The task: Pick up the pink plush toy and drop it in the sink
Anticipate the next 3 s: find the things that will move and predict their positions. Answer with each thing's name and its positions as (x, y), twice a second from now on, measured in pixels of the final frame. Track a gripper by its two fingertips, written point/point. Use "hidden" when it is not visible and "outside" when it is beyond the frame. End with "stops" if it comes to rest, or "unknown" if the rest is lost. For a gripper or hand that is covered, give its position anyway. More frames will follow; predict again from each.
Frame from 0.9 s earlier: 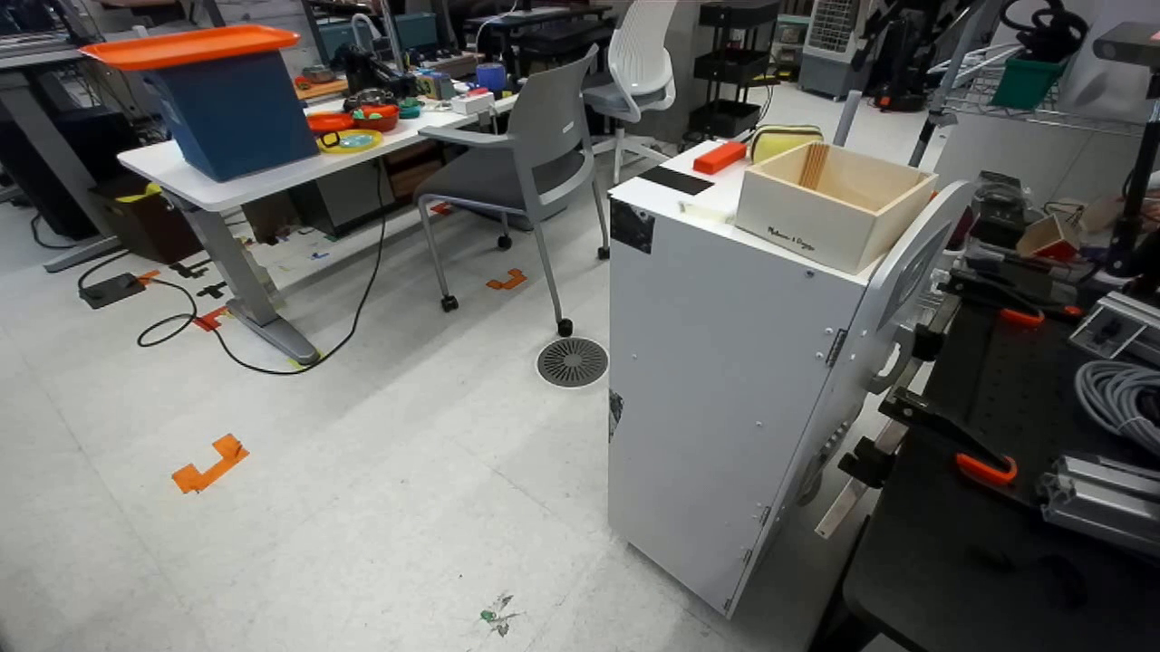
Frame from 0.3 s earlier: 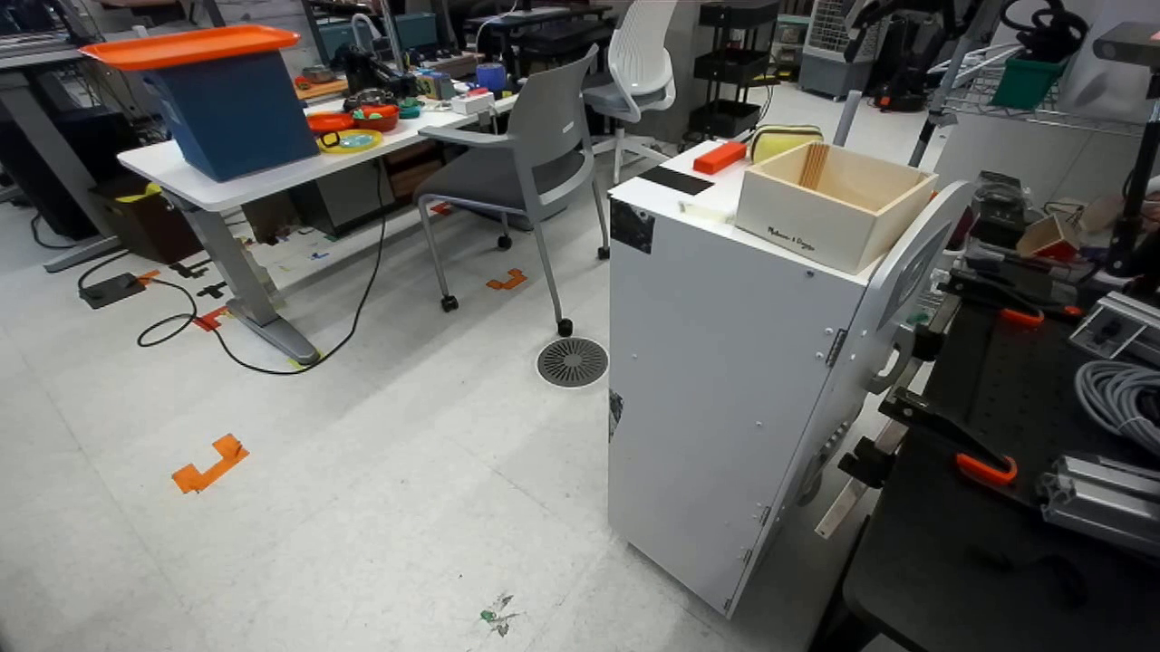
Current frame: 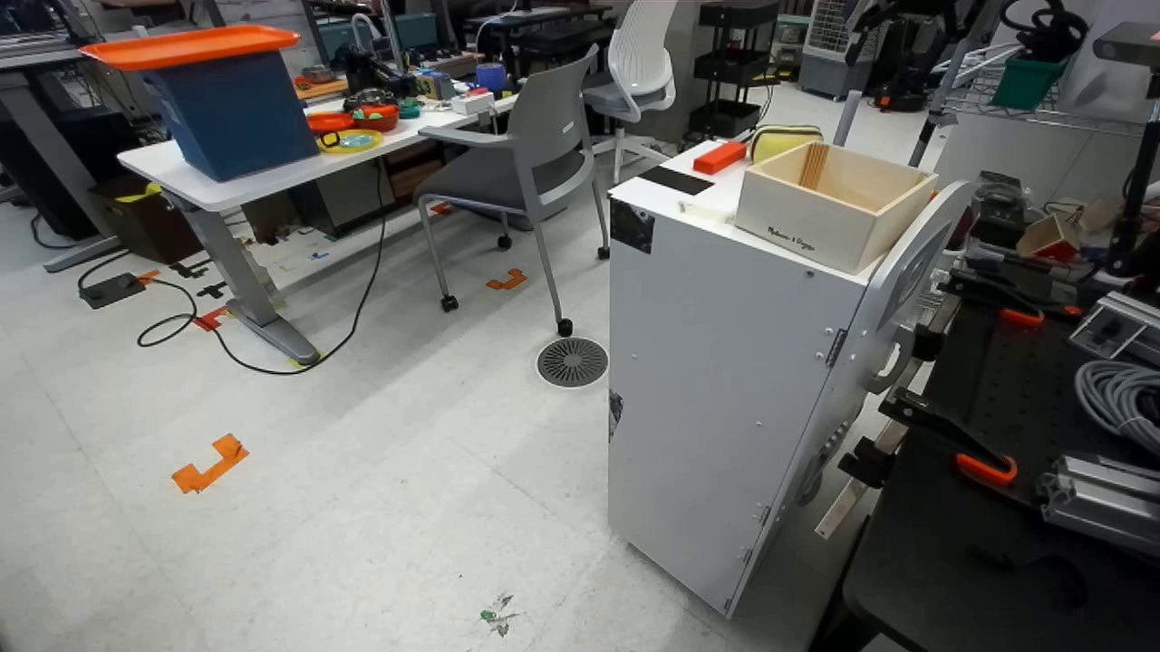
gripper: (920, 71)/(851, 65) (901, 80)/(834, 78) (890, 77)/(824, 77) stops

